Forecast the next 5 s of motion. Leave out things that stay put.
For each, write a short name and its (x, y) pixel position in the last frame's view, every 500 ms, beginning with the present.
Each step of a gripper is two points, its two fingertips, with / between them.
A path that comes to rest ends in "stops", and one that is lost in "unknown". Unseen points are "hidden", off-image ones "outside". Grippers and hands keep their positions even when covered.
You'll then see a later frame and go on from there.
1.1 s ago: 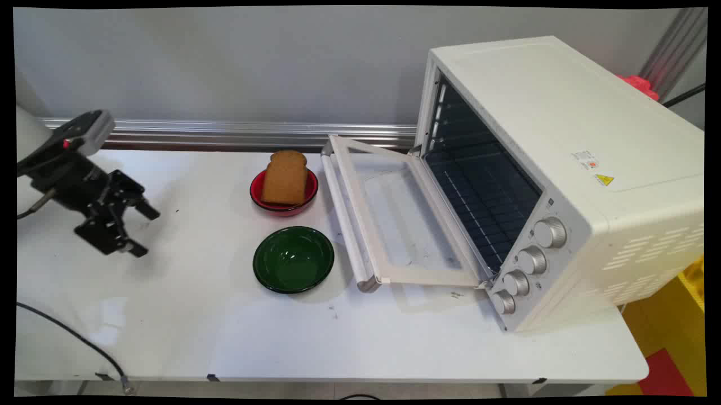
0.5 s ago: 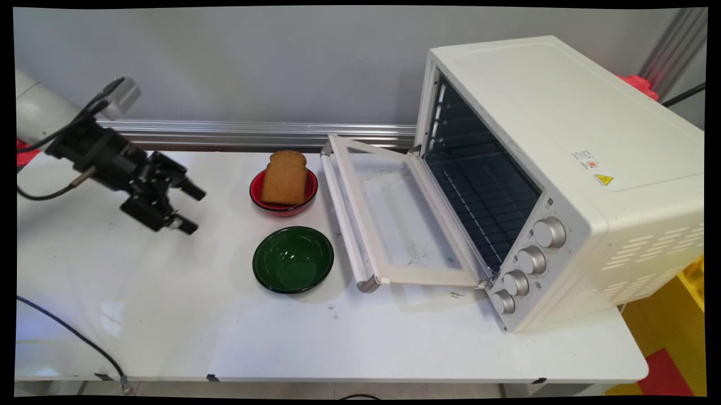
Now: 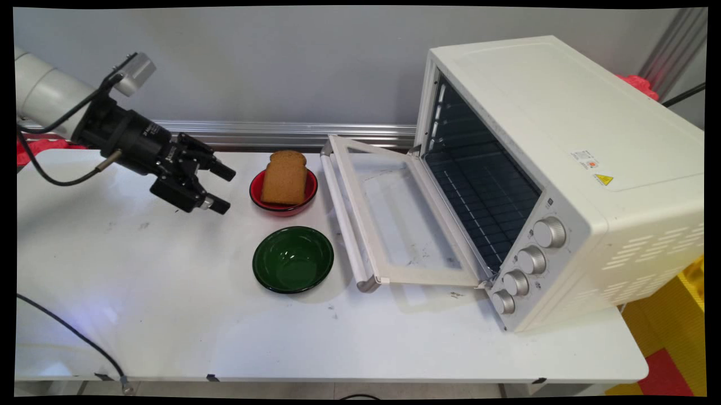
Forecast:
toaster oven glass door: (400, 215) (400, 215) (400, 215) (400, 215) (400, 215) (400, 215) (400, 215) (400, 215) (402, 211) (406, 206) (413, 199)
robot gripper: (225, 209)/(232, 177) (242, 202)/(247, 180) (258, 196)/(261, 183) (277, 193)/(278, 188) (303, 204)/(304, 200) (320, 210)/(321, 206) (331, 213)/(332, 210) (338, 218)/(339, 214) (344, 214)/(345, 210) (355, 205)/(356, 200) (368, 191)/(369, 186)

